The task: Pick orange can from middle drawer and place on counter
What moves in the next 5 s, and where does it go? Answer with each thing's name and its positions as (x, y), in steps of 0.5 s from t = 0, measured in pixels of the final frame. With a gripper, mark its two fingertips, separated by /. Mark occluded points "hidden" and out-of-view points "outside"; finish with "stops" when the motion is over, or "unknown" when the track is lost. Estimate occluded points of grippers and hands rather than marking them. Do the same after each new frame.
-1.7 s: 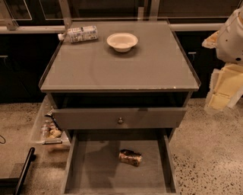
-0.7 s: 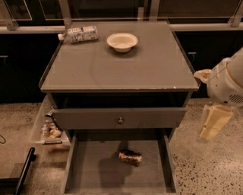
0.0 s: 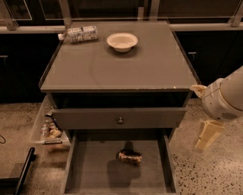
robot gripper: (189, 88)/(197, 149) (174, 106)/(179, 164) (162, 120)/(166, 174) (155, 127)/(158, 179) (153, 129)/(155, 179) (148, 134)/(151, 181) (145, 138)/(147, 183) (142, 138)/(142, 182) (137, 139)/(133, 179) (133, 139)/(128, 176) (131, 141)/(125, 173)

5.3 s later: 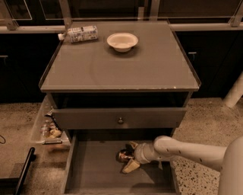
orange can: (130, 157) (130, 156) (130, 156) (131, 157) (134, 156) (142, 151) (145, 147) (144, 138) (143, 129) (151, 106) (159, 86)
robot gripper: (130, 143)/(123, 172) (126, 146)/(123, 166) (126, 147)/(122, 163) (127, 149)/(124, 164) (130, 148)/(127, 164) (137, 142)/(135, 160) (140, 139)/(139, 157) (139, 129)/(138, 148) (137, 118)/(138, 140) (144, 95)/(145, 118) (152, 74)/(152, 99)

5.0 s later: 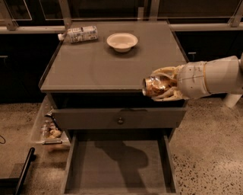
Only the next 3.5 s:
orange can: (159, 86) (159, 82) (155, 70) (155, 63) (156, 60) (156, 60) (155, 61) (156, 64)
robot gripper: (152, 74)/(152, 99) (151, 70)/(152, 95) (148, 60)/(150, 83) (149, 53)/(150, 74) (152, 50)/(150, 69) (152, 50)/(149, 68) (151, 50)/(148, 69) (150, 53)/(147, 71)

